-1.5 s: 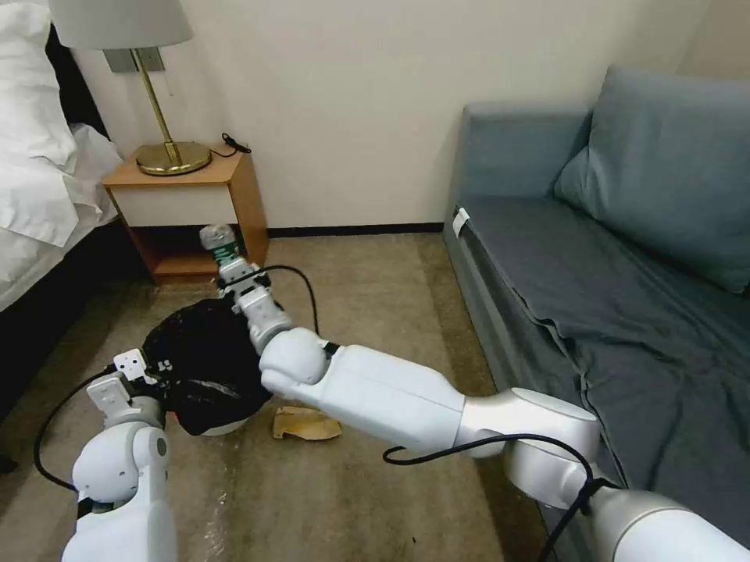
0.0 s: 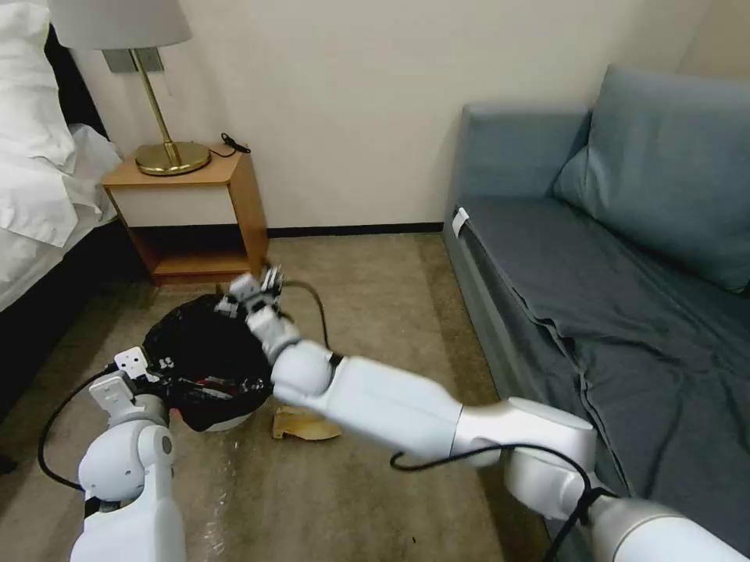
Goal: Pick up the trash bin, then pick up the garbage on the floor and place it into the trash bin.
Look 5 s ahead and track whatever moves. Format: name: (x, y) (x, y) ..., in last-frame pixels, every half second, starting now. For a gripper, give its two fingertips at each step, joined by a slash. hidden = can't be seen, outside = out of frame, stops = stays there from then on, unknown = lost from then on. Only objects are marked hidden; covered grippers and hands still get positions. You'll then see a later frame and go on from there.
white trash bin with black liner: (211, 362) (206, 364) (202, 365) (199, 368) (197, 373) (196, 375) (199, 370) (201, 367) (202, 368) (211, 359) (216, 363)
clear plastic bottle with green label: (251, 385) (245, 387) (240, 390) (237, 393) (235, 398) (233, 400) (236, 395) (239, 392) (240, 391) (247, 384) (252, 388)
crumpled brown paper bag: (306, 424) (306, 424) (306, 424) (306, 424) (305, 424) (305, 423) (305, 422) (306, 411) (316, 353) (338, 256) (268, 192)
left gripper: (168, 381)/(175, 374) (161, 383)/(168, 376) (154, 386)/(161, 379) (150, 389)/(157, 382) (148, 395)/(155, 388) (146, 397)/(153, 390) (150, 392)/(157, 385) (153, 388)/(160, 381) (153, 388)/(160, 381) (163, 377)/(170, 370) (168, 379)/(175, 372)
right gripper: (218, 286)/(266, 259) (249, 339)/(284, 307) (280, 392)/(301, 355) (298, 425)/(311, 385) (304, 430)/(315, 391) (314, 433)/(322, 401) (315, 427)/(317, 410) (315, 414)/(314, 409) (325, 359)/(326, 354) (344, 270)/(349, 265) (277, 208)/(282, 205)

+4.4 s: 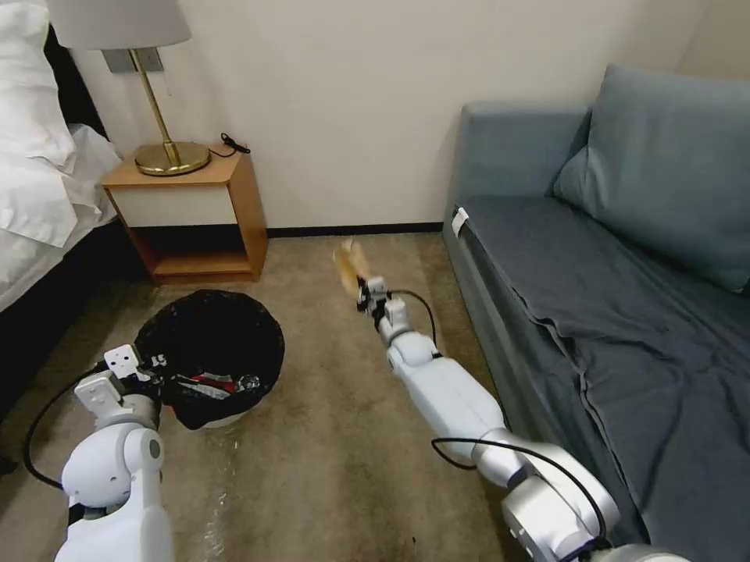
white trash bin with black liner: (210, 358) (215, 362) (217, 362) (220, 356) (218, 355) (213, 355) (204, 353) (200, 352) (197, 346) (182, 339) (187, 345)
crumpled brown paper bag: (352, 269) (282, 205) (224, 255) (218, 296) (233, 331) (240, 361) (228, 360) (223, 360) (217, 351) (192, 347) hidden
left gripper: (162, 377)/(169, 370) (167, 379)/(174, 372) (171, 377)/(178, 370) (172, 372)/(180, 365) (171, 372)/(178, 365) (164, 372)/(171, 365) (152, 372)/(159, 365) (147, 371)/(154, 364) (144, 362)/(151, 356) (128, 353)/(137, 348) (127, 340)/(149, 340)
right gripper: (357, 282)/(362, 278) (290, 221)/(296, 217) (234, 273)/(240, 269) (228, 312)/(235, 309) (225, 316)/(244, 299) (265, 284)/(303, 257) (367, 251)/(416, 237) (438, 280)/(486, 283) (435, 288)/(482, 286) (421, 297)/(468, 292) (427, 299)/(473, 294)

